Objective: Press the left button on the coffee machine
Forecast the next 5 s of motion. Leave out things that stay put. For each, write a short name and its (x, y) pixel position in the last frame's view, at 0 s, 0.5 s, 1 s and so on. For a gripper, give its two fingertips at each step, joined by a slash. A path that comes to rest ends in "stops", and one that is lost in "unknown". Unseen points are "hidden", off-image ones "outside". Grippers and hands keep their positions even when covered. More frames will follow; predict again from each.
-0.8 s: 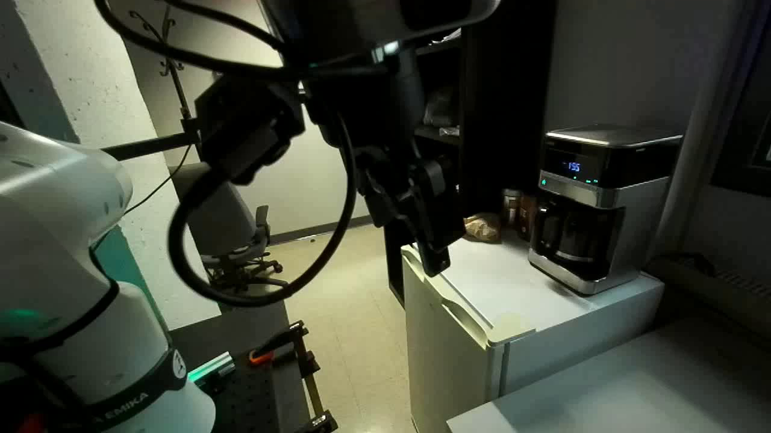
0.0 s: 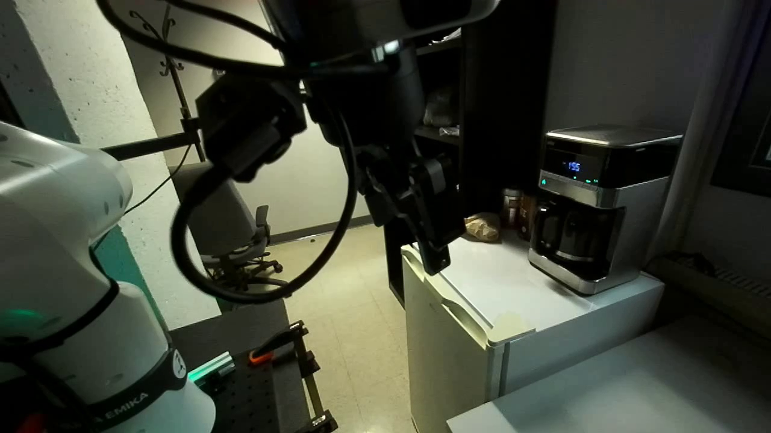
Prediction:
gripper: (438, 272)/(388, 228) (469, 244)/(412, 216) (508, 211)/(450, 197) (530, 198)/(476, 191) (530, 196)/(488, 194) (525, 199)/(512, 200) (530, 196)/(529, 196) (531, 190)/(530, 190) (532, 186)/(531, 186) (537, 186)/(537, 186) (542, 185)/(542, 185)

